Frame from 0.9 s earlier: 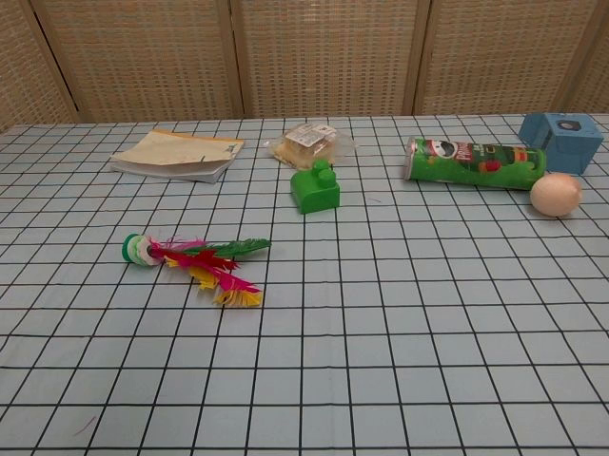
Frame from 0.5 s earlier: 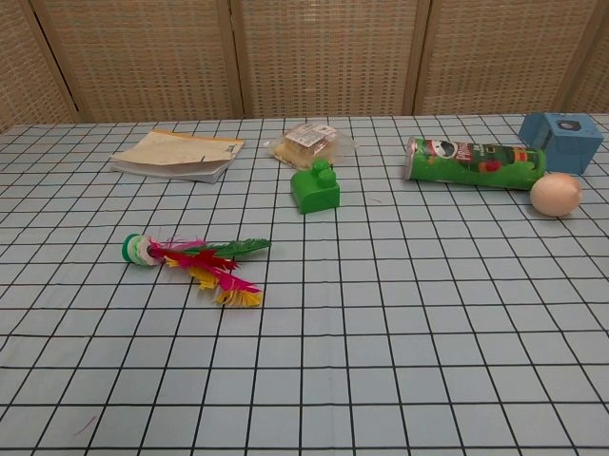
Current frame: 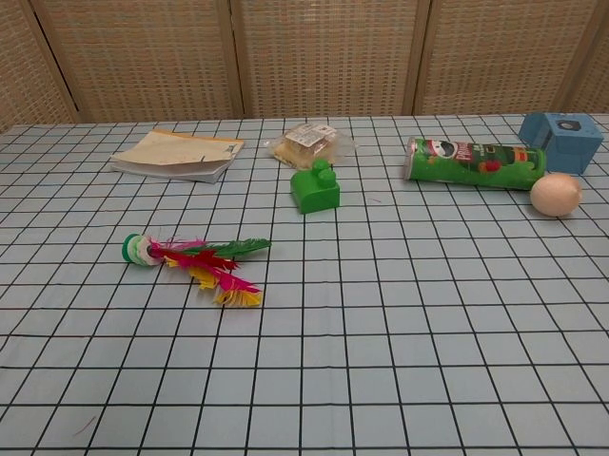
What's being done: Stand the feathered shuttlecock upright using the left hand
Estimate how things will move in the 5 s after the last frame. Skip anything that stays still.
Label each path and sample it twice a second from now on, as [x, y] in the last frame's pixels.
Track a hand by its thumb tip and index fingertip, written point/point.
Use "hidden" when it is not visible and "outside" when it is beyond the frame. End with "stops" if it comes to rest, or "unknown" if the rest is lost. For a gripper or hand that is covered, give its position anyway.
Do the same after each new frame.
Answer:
colorful feathered shuttlecock: [195, 264] [195, 264] [195, 264] [195, 264] [195, 264] [195, 264] [195, 264] [195, 263] [193, 256] [189, 244] [175, 220]
silver and black robot hand: outside outside outside [204, 258]/[221, 227] [231, 285]/[251, 254] [233, 291]/[252, 260] [216, 293]/[235, 263] [234, 283]/[242, 273] [230, 267]/[239, 259] [219, 251]/[227, 242] [190, 215]/[202, 201]

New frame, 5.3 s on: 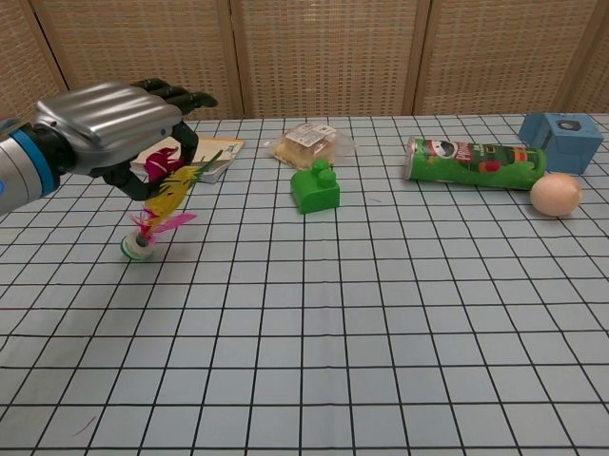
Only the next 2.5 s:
colorful feathered shuttlecock: [163, 200] [152, 181] [141, 178] [147, 189] [148, 193] [143, 193]
silver and black robot hand: [165, 185]/[182, 166] [119, 152]/[137, 134] [113, 148]/[131, 131] [112, 164]/[131, 146] [112, 171]/[153, 103] [37, 155]/[64, 52]

